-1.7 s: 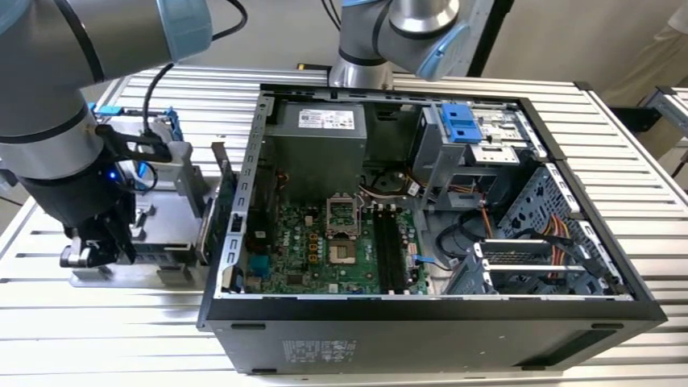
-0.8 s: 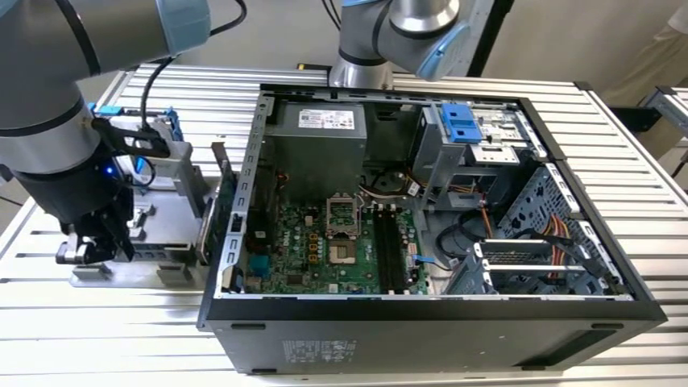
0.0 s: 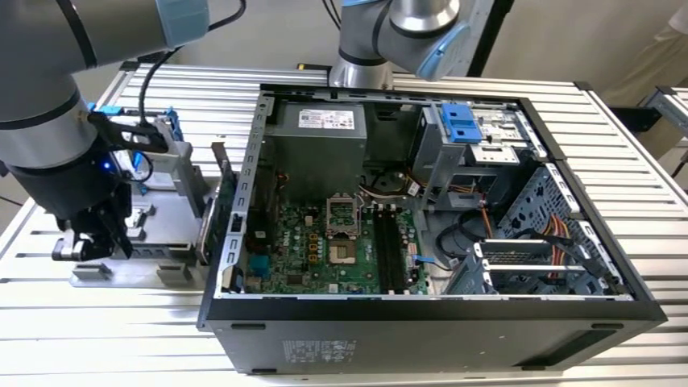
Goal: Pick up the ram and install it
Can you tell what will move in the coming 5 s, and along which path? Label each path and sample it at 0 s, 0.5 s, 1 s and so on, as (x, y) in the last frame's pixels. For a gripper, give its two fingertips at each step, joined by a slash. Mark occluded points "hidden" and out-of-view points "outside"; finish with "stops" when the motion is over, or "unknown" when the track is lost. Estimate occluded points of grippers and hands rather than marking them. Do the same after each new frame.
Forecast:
RAM stick: (117, 252) (115, 250) (114, 249) (114, 248) (112, 246) (110, 245) (110, 243) (108, 242) (106, 240) stops
gripper: (123, 254)/(123, 254) (121, 252)/(121, 252) (120, 251)/(120, 251) (119, 249)/(119, 249) (118, 248)/(118, 248) (117, 246)/(117, 246) (116, 245)/(116, 245) (114, 243)/(114, 243) (113, 241)/(113, 241) stops

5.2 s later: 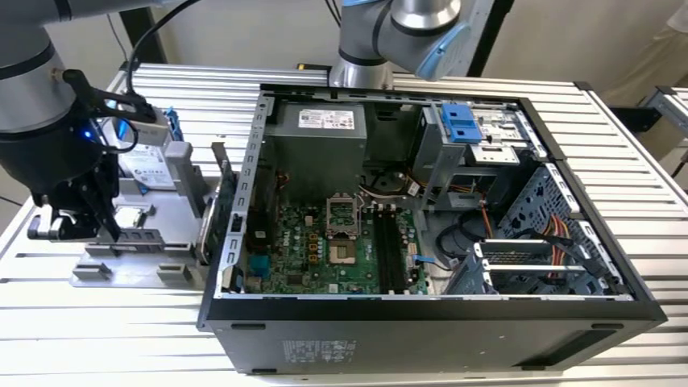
RAM stick: (103, 236) (102, 234) (101, 233) (99, 231) (98, 230) (97, 228) (96, 225) (94, 223) (93, 221) stops
gripper: (110, 237)/(110, 237) (109, 236)/(109, 236) (108, 234)/(108, 234) (107, 232)/(107, 232) (105, 231)/(105, 231) (104, 229)/(104, 229) (103, 227)/(103, 227) (101, 225)/(101, 225) (100, 223)/(100, 223) stops

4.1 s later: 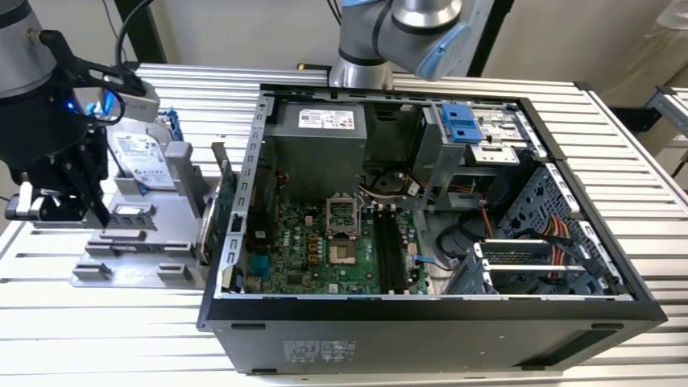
RAM stick: (92, 220) (91, 219) (90, 218) (90, 217) (89, 216) (88, 216) (88, 216) (90, 216) (90, 214) (88, 212) (84, 207)
gripper: (100, 223)/(100, 223) (98, 221)/(98, 221) (97, 220)/(97, 220) (96, 218)/(96, 218) (95, 217)/(95, 217) (95, 217)/(95, 217) (95, 217)/(95, 217) (98, 217)/(98, 217) (99, 217)/(99, 217) (96, 213)/(96, 213) (92, 208)/(92, 208)

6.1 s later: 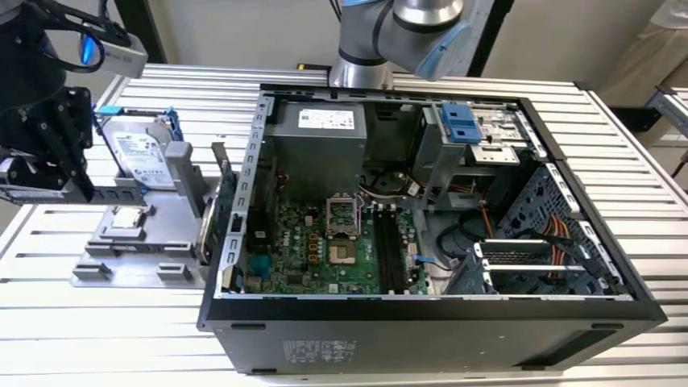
RAM stick: (75, 197) (70, 190) (66, 185) (63, 182) (63, 181) (62, 181) (63, 181) stops
gripper: (84, 196)/(84, 196) (79, 190)/(79, 190) (75, 184)/(75, 184) (74, 183)/(74, 183) (73, 181)/(73, 181) (73, 181)/(73, 181) (73, 181)/(73, 181) (74, 181)/(74, 181) (76, 181)/(76, 181) stops

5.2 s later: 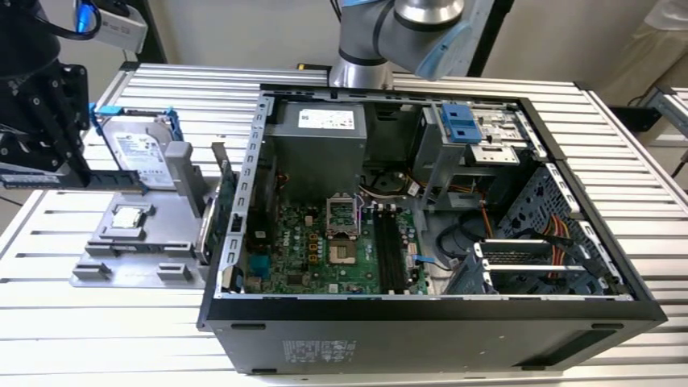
RAM stick: (69, 181) (71, 181) (73, 181) (75, 181) (77, 181) (79, 181) (82, 181) (86, 181) (89, 180) (92, 180) (95, 180)
gripper: (81, 181)/(81, 181) (83, 181)/(83, 181) (85, 181)/(85, 181) (87, 181)/(87, 181) (90, 181)/(90, 181) (93, 181)/(93, 181) (96, 181)/(96, 181) (99, 182)/(99, 182) (102, 182)/(102, 182) (106, 182)/(106, 182) (109, 182)/(109, 182)

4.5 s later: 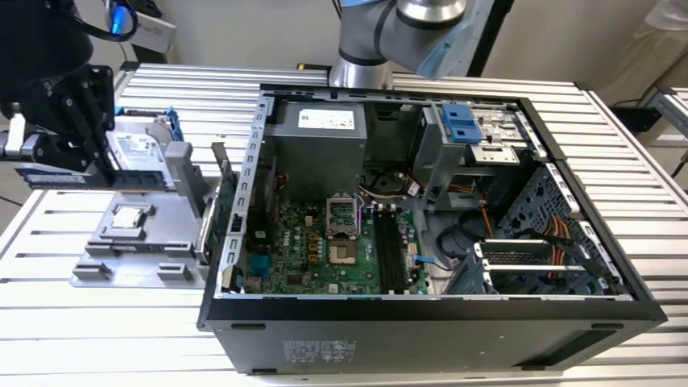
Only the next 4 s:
RAM stick: (92, 180) (95, 180) (98, 180) (101, 180) (104, 180) (107, 180) (109, 180) stops
gripper: (106, 182)/(106, 182) (109, 182)/(109, 182) (112, 182)/(112, 182) (115, 182)/(115, 182) (118, 182)/(118, 182) (122, 182)/(122, 182) (124, 182)/(124, 182) stops

